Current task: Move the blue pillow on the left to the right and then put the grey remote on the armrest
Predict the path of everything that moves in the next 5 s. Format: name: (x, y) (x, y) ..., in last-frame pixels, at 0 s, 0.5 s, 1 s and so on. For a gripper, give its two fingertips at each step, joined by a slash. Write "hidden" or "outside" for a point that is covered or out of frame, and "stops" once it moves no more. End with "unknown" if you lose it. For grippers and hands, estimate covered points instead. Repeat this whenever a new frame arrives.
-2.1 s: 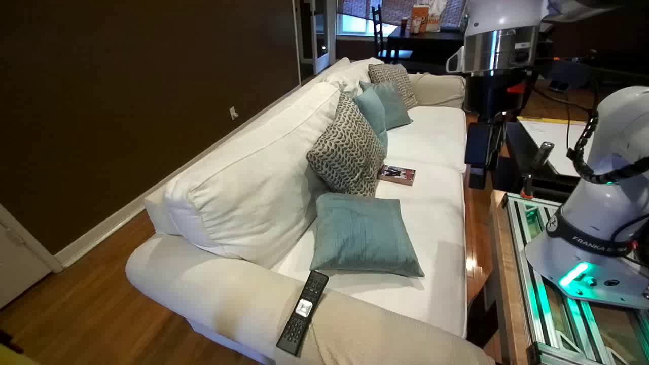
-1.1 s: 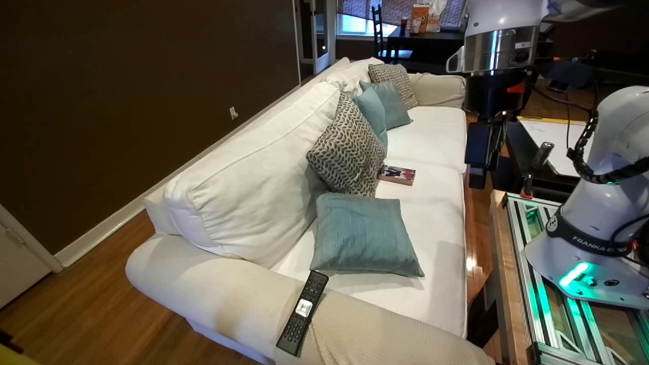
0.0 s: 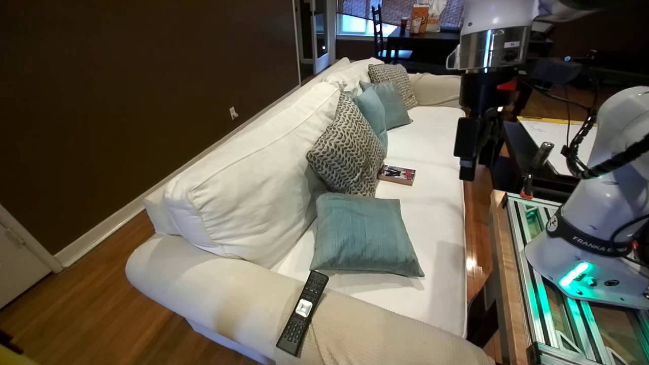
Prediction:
gripper: (483, 165)/(467, 180) (480, 162)/(461, 176) (465, 147)/(441, 157) (426, 136)/(408, 148) (422, 147)/(405, 161) (421, 154)/(406, 168) (407, 172)/(394, 186) (395, 185)/(383, 200) (381, 193)/(367, 207) (367, 202)/(352, 214) (365, 214)/(349, 225)

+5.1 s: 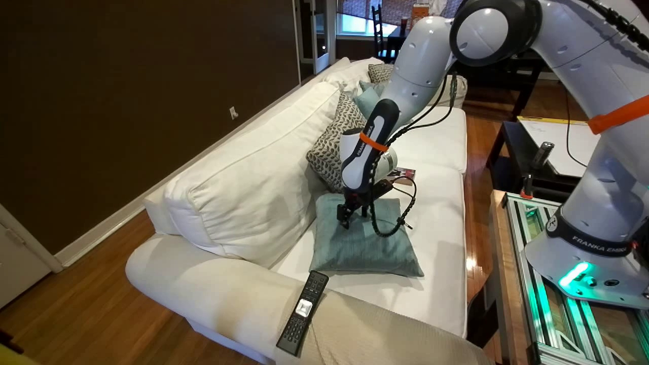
gripper: (364, 216)/(348, 227) (359, 224)/(349, 231) (353, 228)/(352, 229) (353, 222)/(352, 222) (366, 206)/(365, 207) (378, 193)/(377, 194) (387, 180)/(380, 183) (410, 176)/(391, 181) (419, 180)/(396, 182) (419, 179)/(396, 179) (410, 190)/(389, 189)

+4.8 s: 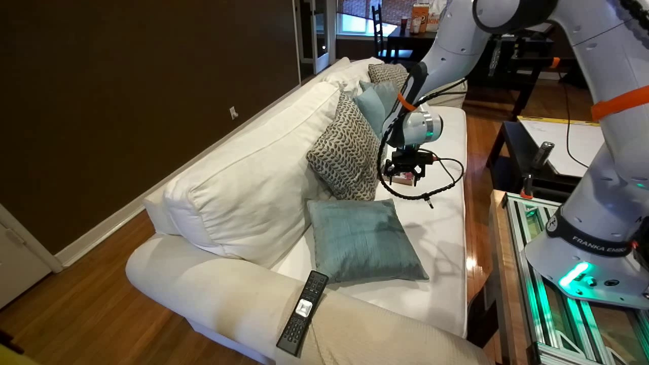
blue square pillow: (363, 242) (363, 242) (365, 241) (365, 240) (365, 240) (366, 234) (372, 217) (379, 199) (386, 181) (387, 169) (388, 172)
gripper: (414, 185)/(392, 184) (405, 197)/(384, 197) (401, 206)/(381, 205) (391, 210)/(381, 209) (386, 207)/(383, 207) (386, 192)/(384, 192) (387, 167)/(385, 167) (398, 145)/(396, 145) (398, 125)/(395, 125) (393, 115)/(390, 115) (393, 115)/(387, 116)

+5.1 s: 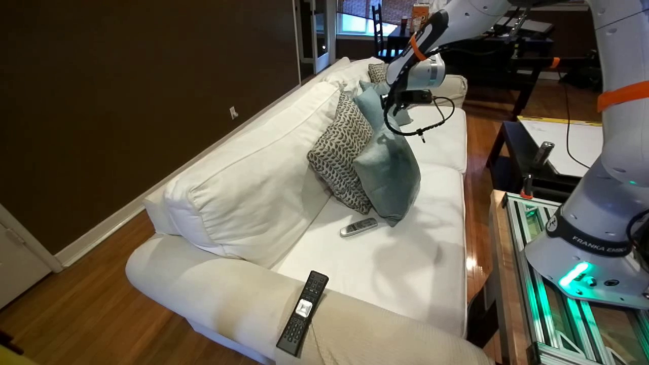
gripper: (394, 114)/(385, 115) (394, 118)/(375, 116) (393, 146)/(371, 140) (384, 176)/(361, 168) (378, 193)/(356, 185) (377, 199)/(356, 190) (368, 214)/(350, 204) (368, 223)/(350, 213) (365, 228)/(348, 219) (357, 231)/(347, 225) (352, 235)/(342, 231)

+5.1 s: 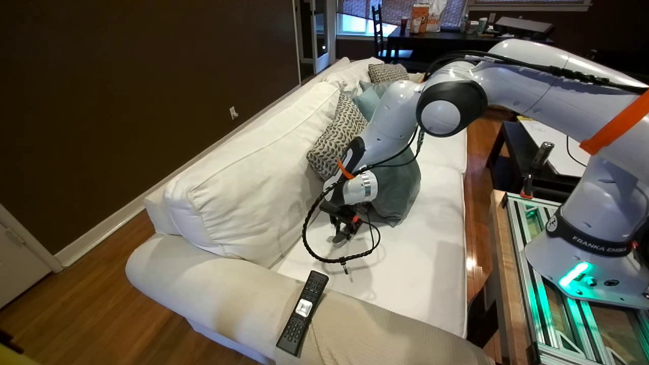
grey remote control: (347, 232) (346, 229) (344, 226) (343, 235) (343, 248) (342, 260) (342, 282) (341, 304) (338, 319) (335, 324) (335, 323)
gripper: (349, 238)/(339, 234) (346, 233)/(334, 230) (351, 228)/(337, 226) (352, 246)/(336, 244) (352, 254)/(336, 252) (349, 263)/(332, 261) (347, 286)/(328, 285) (352, 307)/(332, 306) (349, 320)/(329, 319) (345, 329)/(324, 329) (351, 327)/(314, 328)

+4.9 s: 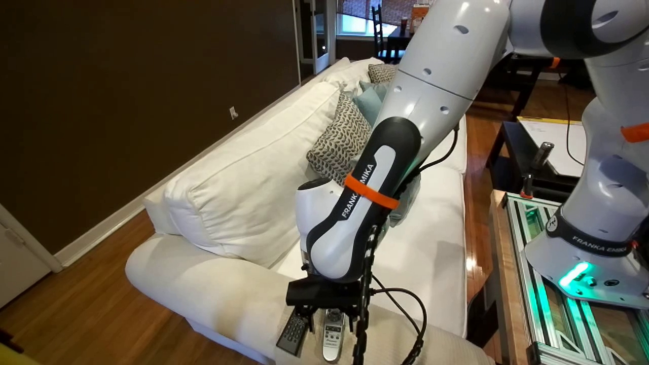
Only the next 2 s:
gripper: (350, 327)/(315, 328) (351, 326)/(313, 330) (352, 289)/(318, 303) (349, 261)/(322, 283) (345, 250)/(323, 274)

